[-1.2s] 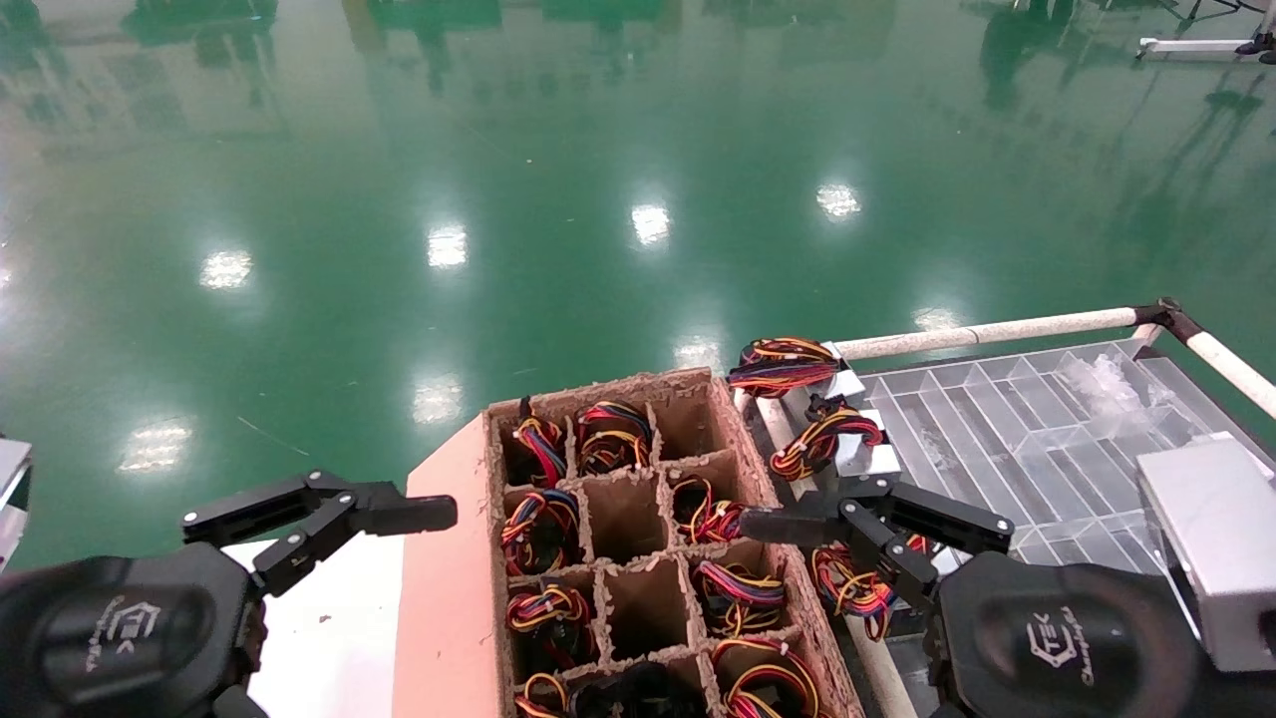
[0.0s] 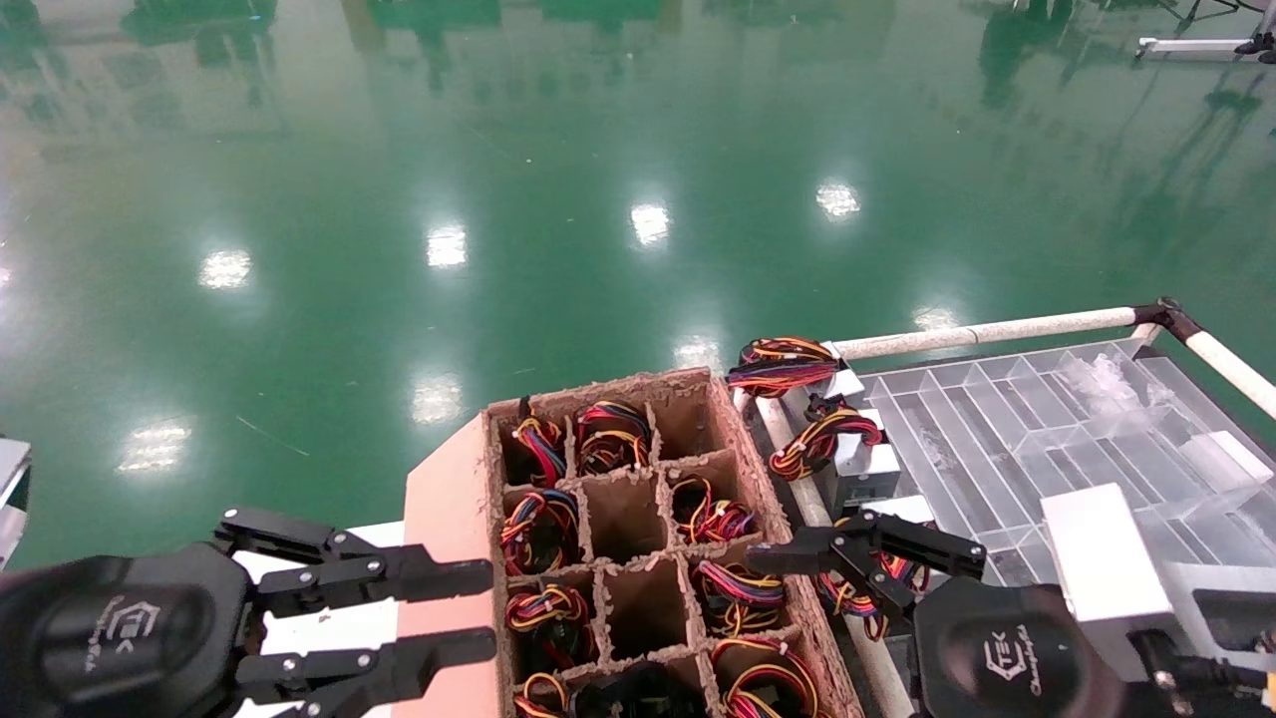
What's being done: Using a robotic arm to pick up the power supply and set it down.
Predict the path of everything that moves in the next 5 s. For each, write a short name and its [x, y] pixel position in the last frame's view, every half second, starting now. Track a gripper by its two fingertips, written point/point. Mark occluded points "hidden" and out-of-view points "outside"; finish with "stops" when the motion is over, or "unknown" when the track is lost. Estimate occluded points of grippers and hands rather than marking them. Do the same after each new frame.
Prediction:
power supply with coloured cables: [708, 525] [708, 525] [708, 525] [708, 525] [708, 525] [708, 525] [703, 507] [766, 497] [932, 498] [1097, 498] [1133, 595]
robot's left gripper: [485, 646]/[484, 564] [490, 613]/[489, 591] [490, 608]/[490, 597] [490, 608]/[490, 597] [489, 625]/[488, 581] [478, 671]/[477, 546] outside/[458, 518] outside/[451, 510] stops
robot's right gripper: outside/[756, 598] [742, 682]/[756, 556] [732, 608]/[748, 511] [719, 559]/[735, 479] [723, 553]/[734, 495] [726, 540]/[731, 515] [727, 497]/[728, 491] [757, 387]/[759, 383] [914, 255]/[917, 250] [1212, 332]/[1215, 325] [1266, 502]/[1268, 496]

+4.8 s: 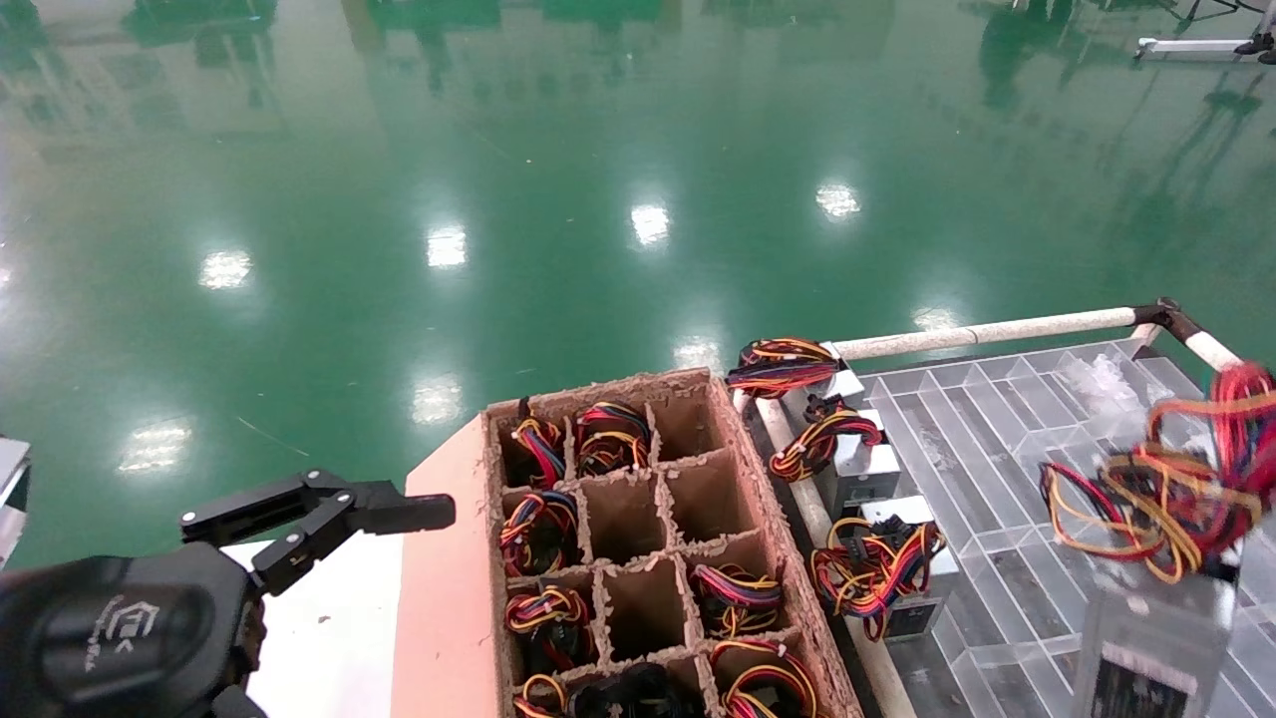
power supply with coloured cables: [1166, 568] [1062, 624] [965, 651] [953, 657] [977, 663] [974, 668] [957, 678] stops
robot's right gripper: outside [1176, 567]/[1177, 560] [1053, 603]/[1053, 596] [1027, 617]/[1027, 610] [1065, 633]/[1066, 626] [1065, 629]/[1065, 614] [1015, 600]/[1019, 546] [954, 642]/[957, 529] [885, 683]/[884, 535] outside/[814, 551] outside/[756, 571]

